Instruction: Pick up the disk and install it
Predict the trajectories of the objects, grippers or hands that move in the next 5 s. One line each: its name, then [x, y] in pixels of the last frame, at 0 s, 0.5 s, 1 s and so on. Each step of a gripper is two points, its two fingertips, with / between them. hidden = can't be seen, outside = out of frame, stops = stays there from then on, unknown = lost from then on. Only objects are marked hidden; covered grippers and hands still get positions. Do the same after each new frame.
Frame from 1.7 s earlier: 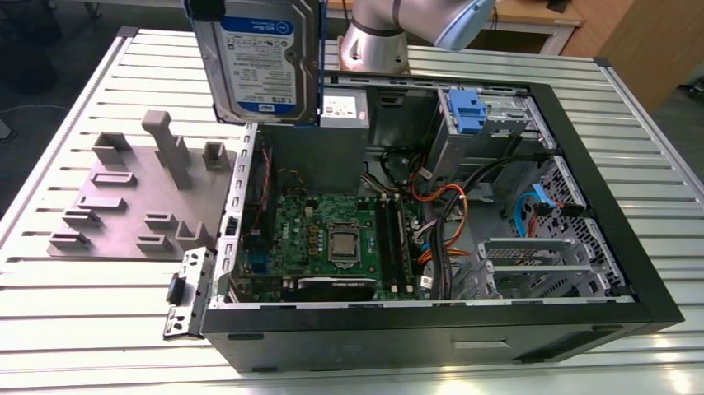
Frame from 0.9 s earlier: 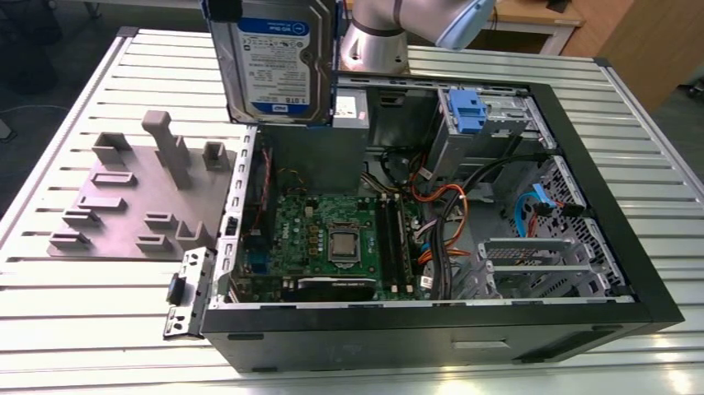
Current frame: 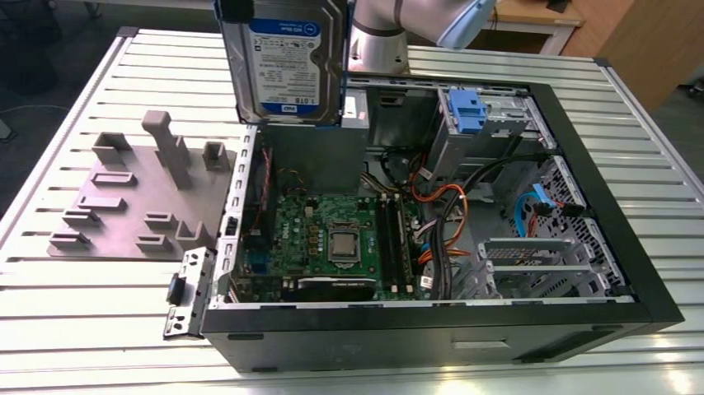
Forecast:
hard disk in blue caddy: [286, 54] [293, 54] [300, 55] [307, 56] [312, 56] [318, 56] [322, 56] [326, 57] [332, 57] [339, 57] [346, 58]
gripper: [248, 2]/[242, 17] [255, 2]/[250, 18] [261, 3]/[257, 18] [268, 3]/[264, 19] [274, 3]/[270, 19] [279, 4]/[275, 19] [284, 4]/[280, 20] [287, 4]/[284, 20] [294, 5]/[291, 21] [301, 5]/[298, 21] [307, 6]/[305, 21]

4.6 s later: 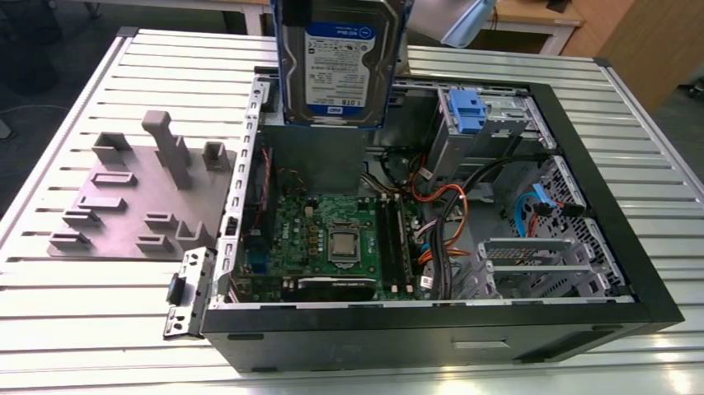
hard disk in blue caddy: [340, 57] [347, 58] [353, 58] [359, 58] [363, 59] [368, 59] [371, 59] [371, 59] [372, 59] [375, 59] [379, 60]
gripper: [302, 5]/[300, 21] [308, 6]/[307, 22] [314, 6]/[313, 22] [320, 7]/[318, 22] [325, 7]/[324, 23] [330, 7]/[329, 23] [332, 8]/[332, 23] [332, 8]/[332, 23] [332, 8]/[332, 23] [337, 8]/[337, 24] [341, 9]/[341, 25]

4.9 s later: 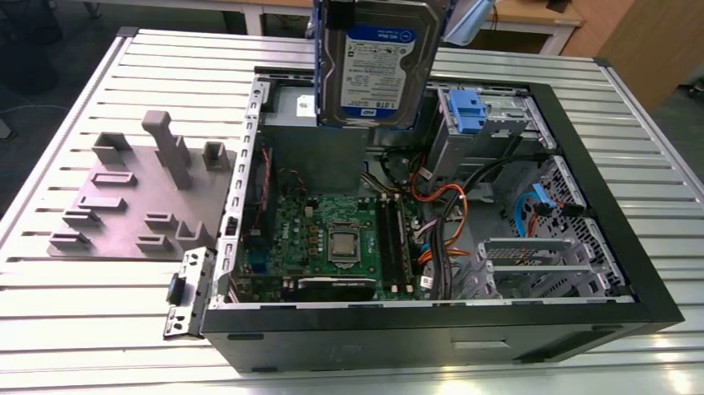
hard disk in blue caddy: [378, 60] [380, 60] [381, 60] [382, 60] [382, 61] [383, 65] [384, 69] [385, 74] [385, 74] stops
gripper: [341, 9]/[341, 25] [342, 9]/[342, 25] [342, 9]/[343, 25] [343, 9]/[343, 25] [343, 10]/[343, 26] [343, 13]/[343, 30] [343, 18]/[343, 35] [344, 22]/[344, 40] stops

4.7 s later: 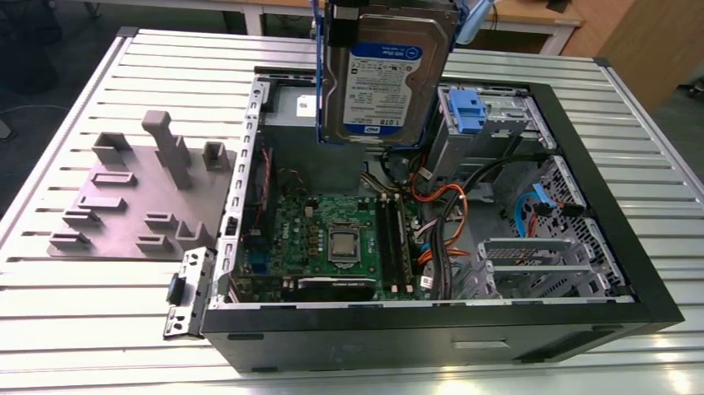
hard disk in blue caddy: [385, 76] [389, 81] [394, 87] [398, 93] [403, 99] [406, 100] [407, 101] [407, 101] [408, 102] [409, 104] [412, 113]
gripper: [344, 24]/[344, 41] [344, 25]/[344, 42] [344, 33]/[344, 52] [345, 45]/[345, 65] [355, 50]/[355, 70] [364, 52]/[365, 72] [364, 52]/[365, 72] [364, 52]/[365, 72] [364, 52]/[365, 72] [364, 56]/[366, 77] [365, 65]/[367, 87]

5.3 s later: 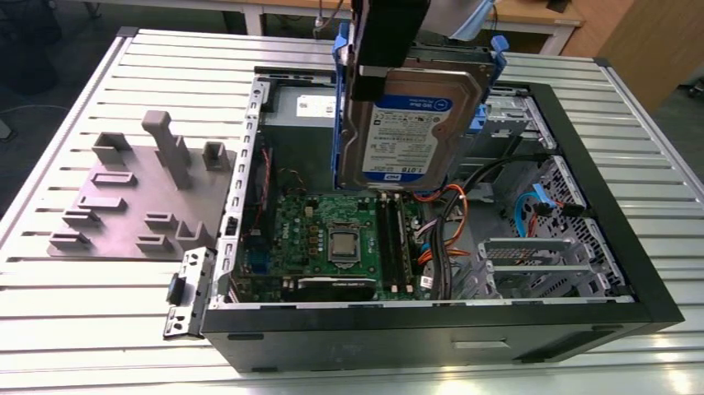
hard disk in blue caddy: [414, 120] [423, 122] [431, 126] [435, 131] [440, 139] [449, 146] [463, 150] [469, 163] [476, 171] [482, 174] [488, 176]
gripper: [366, 70]/[367, 92] [377, 75]/[379, 97] [385, 77]/[388, 100] [387, 81]/[390, 104] [391, 93]/[395, 117] [400, 100]/[404, 125] [416, 104]/[421, 129] [421, 115]/[427, 141] [427, 127]/[433, 154] [441, 133]/[448, 160] [451, 136]/[459, 164]

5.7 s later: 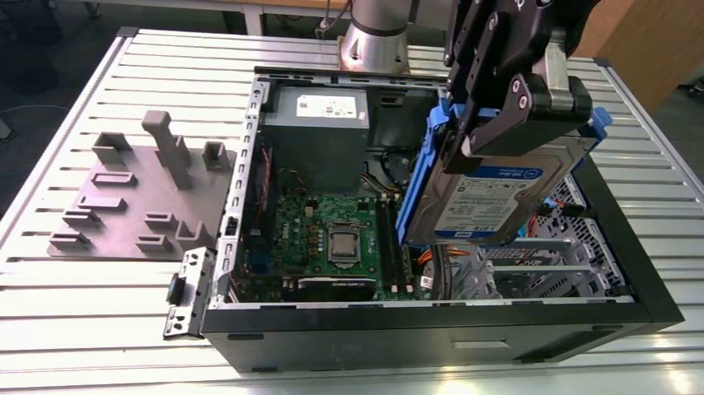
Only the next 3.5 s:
hard disk in blue caddy: [497, 180] [497, 180] [503, 180] [507, 181] [508, 182] [519, 184] [533, 185] [546, 187]
gripper: [451, 137]/[459, 164] [451, 137]/[459, 164] [458, 137]/[465, 165] [461, 137]/[469, 165] [462, 139]/[470, 166] [472, 142]/[481, 169] [489, 144]/[498, 172] [502, 147]/[513, 174]

